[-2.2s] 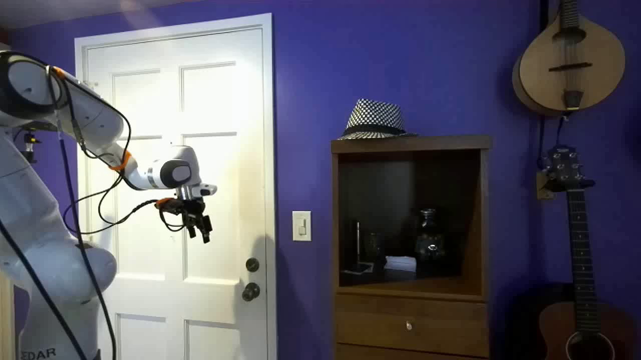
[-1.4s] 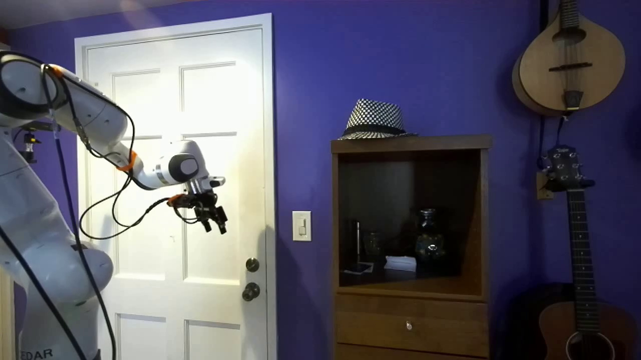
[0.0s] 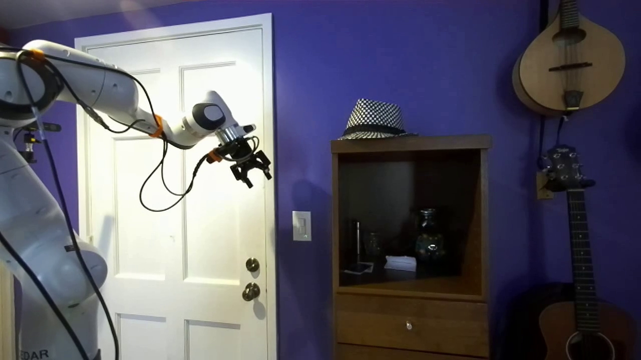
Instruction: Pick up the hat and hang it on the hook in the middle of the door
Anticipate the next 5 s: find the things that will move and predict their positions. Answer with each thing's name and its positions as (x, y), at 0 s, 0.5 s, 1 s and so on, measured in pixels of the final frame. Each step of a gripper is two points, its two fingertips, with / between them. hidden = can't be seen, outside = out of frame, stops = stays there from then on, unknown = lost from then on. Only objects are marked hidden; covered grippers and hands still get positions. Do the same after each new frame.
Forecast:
gripper: (269, 180)/(252, 187) (299, 152)/(280, 165) (314, 143)/(295, 158) (323, 135)/(304, 150) (351, 102)/(335, 121) (367, 92)/(352, 114) (367, 92)/(352, 114) (366, 96)/(348, 115) (369, 101)/(349, 121) (369, 112)/(357, 123) (361, 116)/(359, 117)

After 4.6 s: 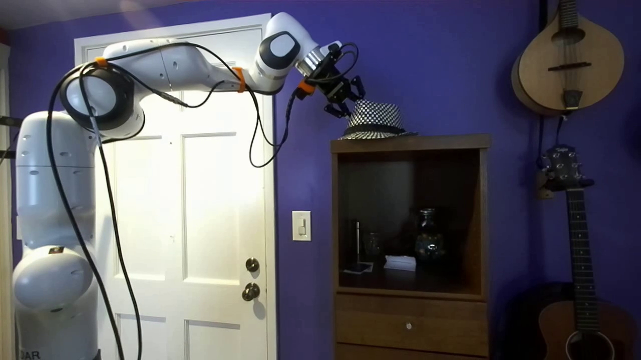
black and white checkered hat: (375, 121) (362, 123) (338, 120) (313, 119) (311, 119) (305, 119) (279, 120) (253, 131) (240, 153) (233, 165) (231, 167)
gripper: (368, 113)/(358, 122) (358, 116)/(357, 117) (336, 111)/(335, 112) (316, 107)/(315, 108) (315, 108)/(314, 108) (314, 108)/(313, 109) (282, 105)/(282, 106) (257, 121)/(257, 121) (248, 142)/(247, 142) (241, 153)/(240, 153) (241, 153)/(240, 153)

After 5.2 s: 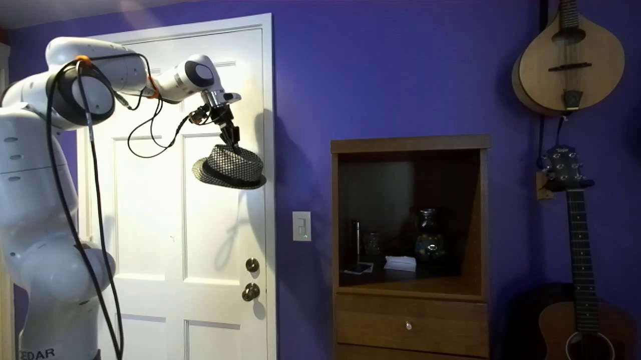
black and white checkered hat: (230, 167) (209, 172) (201, 182) (198, 189) (195, 193) (180, 201) (173, 205) (173, 210) (171, 214) (164, 218) (161, 222)
gripper: (239, 154)/(239, 154) (217, 156)/(217, 156) (205, 166)/(204, 165) (202, 173)/(202, 172) (200, 176)/(200, 176) (184, 185)/(184, 185) (175, 190)/(175, 190) (174, 196)/(173, 196) (172, 201)/(172, 201) (162, 213)/(162, 212) (158, 218)/(158, 217)

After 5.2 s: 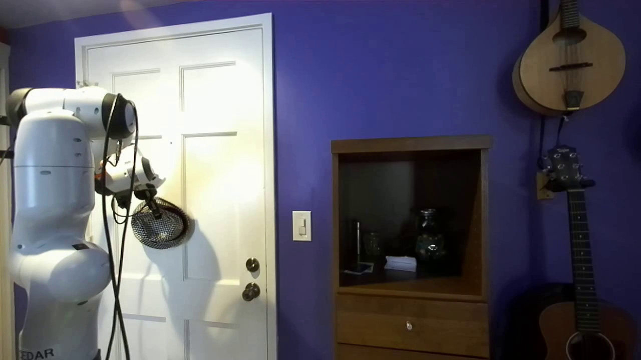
black and white checkered hat: (160, 223) (159, 230) (159, 231) (158, 233) (158, 235) (157, 238) (158, 243) (159, 248) (166, 255) stops
gripper: (158, 218)/(158, 217) (158, 224)/(158, 223) (158, 226)/(157, 226) (158, 229)/(153, 226) (159, 231)/(149, 226) (155, 233)/(143, 227) (153, 235)/(139, 229) (151, 238)/(136, 233) (151, 240)/(136, 235) (152, 240)/(137, 236) (154, 233)/(137, 230)

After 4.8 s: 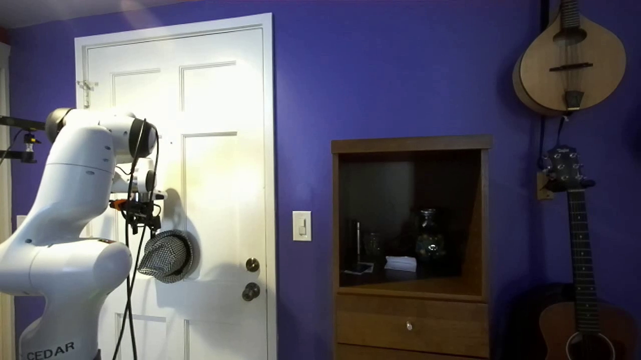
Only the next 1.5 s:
gripper: (153, 237)/(136, 234) (159, 225)/(141, 225) (169, 211)/(151, 213) (175, 194)/(158, 197)

